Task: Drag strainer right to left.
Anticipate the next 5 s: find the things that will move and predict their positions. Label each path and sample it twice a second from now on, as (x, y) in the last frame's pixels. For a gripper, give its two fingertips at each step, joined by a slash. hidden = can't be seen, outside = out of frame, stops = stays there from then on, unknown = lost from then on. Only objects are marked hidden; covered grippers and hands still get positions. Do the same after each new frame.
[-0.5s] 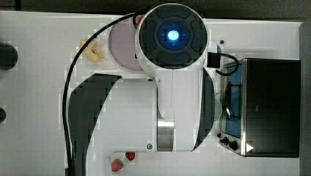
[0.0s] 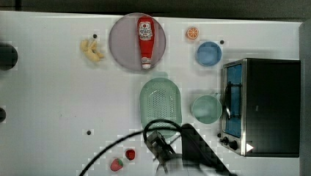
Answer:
green oval strainer: (161, 107) (161, 107) (161, 107) (161, 107) (160, 107) (155, 107) (148, 107) (139, 108) (121, 107) (103, 106) (87, 105)
gripper: (184, 173)/(160, 142) (182, 132)/(163, 106) (163, 131)/(155, 110) (158, 115)/(155, 95) (157, 119)/(155, 100) (144, 117)/(142, 98) (132, 118)/(129, 98) (125, 119)/(124, 99) (106, 110)/(106, 91) (88, 114)/(87, 94) (75, 114)/(76, 95)

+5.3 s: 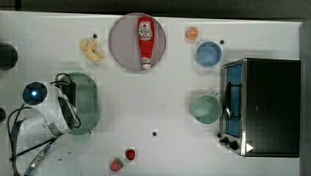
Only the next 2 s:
green oval strainer: (79, 104) (72, 104) (65, 105) stops
gripper: (67, 113)/(68, 94) (61, 115)/(62, 96) (53, 115)/(54, 95) (58, 117)/(53, 97) (96, 86)/(84, 59)

